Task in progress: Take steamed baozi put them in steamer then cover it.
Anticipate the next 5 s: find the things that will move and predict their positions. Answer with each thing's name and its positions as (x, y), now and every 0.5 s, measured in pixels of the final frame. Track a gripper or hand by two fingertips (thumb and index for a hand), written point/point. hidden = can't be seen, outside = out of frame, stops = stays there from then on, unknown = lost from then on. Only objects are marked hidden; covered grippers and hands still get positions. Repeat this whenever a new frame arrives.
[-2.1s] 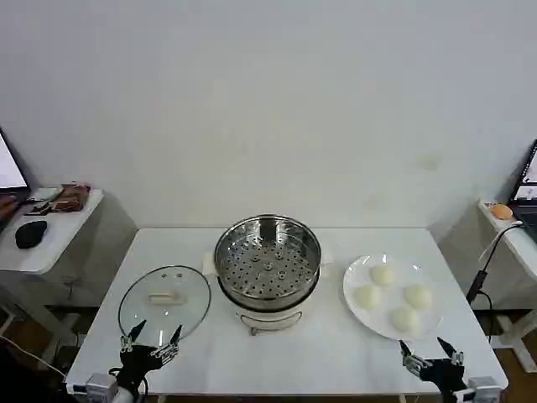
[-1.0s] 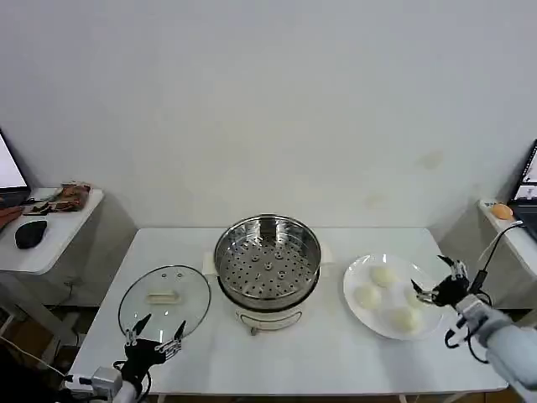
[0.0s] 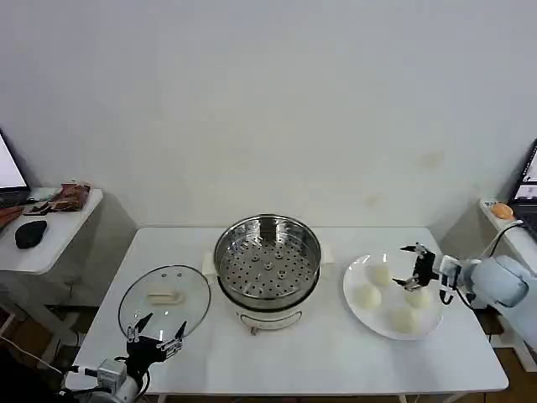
white baozi: (382, 275) (382, 275) (382, 275) (382, 275) (381, 274) (379, 273) (377, 264) (367, 236) (335, 208) (298, 202) (270, 214)
robot's right gripper: (388, 278)/(392, 252) (385, 284)/(382, 259) (383, 280)/(377, 257) (385, 285)/(378, 262) (384, 287)/(377, 265) (381, 283)/(376, 265) (381, 268)/(376, 250) (358, 236)/(351, 217) (324, 213)/(314, 193) (290, 217)/(275, 199) (274, 230)/(256, 216)

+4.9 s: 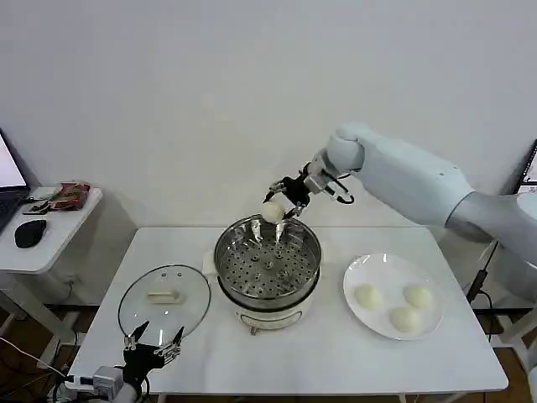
white baozi: (272, 212) (264, 224) (268, 233) (269, 237) (270, 241) (271, 245) stops
robot's right gripper: (276, 228)/(258, 214) (273, 236)/(253, 226) (278, 243)/(258, 236) (281, 250)/(261, 244) (285, 251)/(261, 244) (282, 244)/(258, 234) (286, 231)/(267, 210) (305, 226)/(294, 199) (343, 241)/(334, 213) (364, 274)/(353, 247) (374, 292)/(361, 267)

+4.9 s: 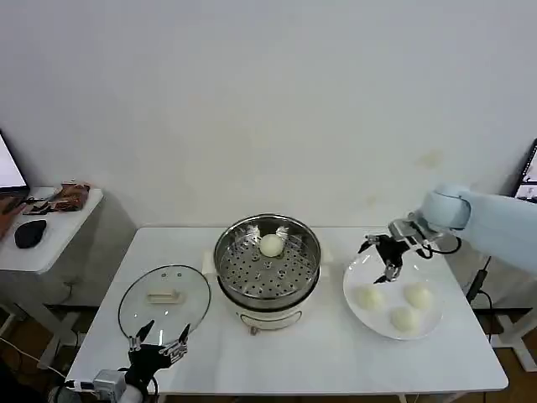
white baozi: (368, 296) (368, 296) (368, 296) (367, 296) (366, 296) (366, 295) (373, 277) (355, 239) (312, 222) (278, 229) (260, 243)
human hand: (3, 205)/(15, 198) (2, 206)/(11, 200) (2, 207)/(11, 201) (3, 206)/(13, 200) (3, 205)/(15, 198) (3, 204)/(16, 196) (12, 227)/(40, 219) stops
robot's right gripper: (371, 289)/(359, 264) (377, 304)/(363, 280) (377, 310)/(364, 287) (373, 311)/(361, 288) (371, 309)/(362, 290) (372, 306)/(363, 288) (375, 283)/(365, 263) (351, 244)/(341, 223) (304, 234)/(296, 213) (274, 247)/(268, 227) (258, 259)/(251, 239)

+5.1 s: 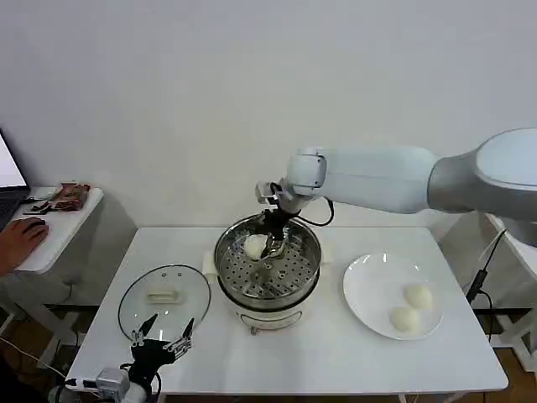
white baozi: (257, 246) (246, 255) (244, 261) stops
human hand: (11, 226)/(38, 218) (11, 226)/(38, 218) (11, 226)/(38, 218) (12, 226)/(40, 218) (13, 226)/(40, 218) (13, 226)/(40, 218) (4, 210)/(21, 205) (3, 204)/(18, 199) (3, 202)/(18, 197) stops
robot's right gripper: (255, 261)/(248, 241) (245, 270)/(239, 250) (245, 275)/(238, 251) (256, 266)/(247, 241) (308, 253)/(295, 228) (366, 274)/(350, 247) (397, 296)/(382, 269) (411, 314)/(396, 287) (416, 328)/(401, 302) (412, 334)/(399, 308) (408, 332)/(399, 312)

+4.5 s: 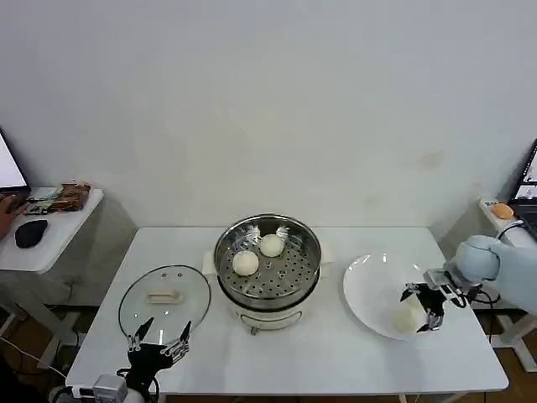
white baozi: (404, 318) (404, 317) (404, 316) (391, 291) (370, 249) (334, 238) (294, 234) (272, 244) (268, 267) (268, 280) (268, 285)
robot's right gripper: (412, 334)/(399, 308) (408, 332)/(399, 312) (406, 330)/(398, 311) (400, 300)/(390, 281) (373, 253)/(360, 236) (325, 232)/(309, 217) (293, 239)/(273, 228) (280, 255)/(259, 249) (279, 274)/(258, 270) (279, 285)/(258, 282) (285, 292)/(257, 289)

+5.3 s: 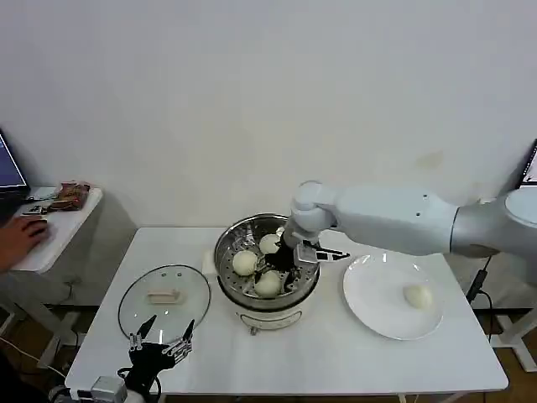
white baozi: (418, 296) (418, 296) (418, 296) (418, 296) (418, 296) (418, 296) (418, 296) (418, 296) (416, 291) (412, 284) (401, 272)
robot's right gripper: (285, 291)/(257, 287) (291, 270)/(264, 264) (327, 248)/(304, 231) (384, 261)/(367, 237) (419, 287)/(405, 262) (433, 302)/(420, 277) (431, 308)/(419, 283) (425, 309)/(413, 285) (421, 309)/(412, 290) (423, 306)/(413, 286) (401, 285)/(392, 264)

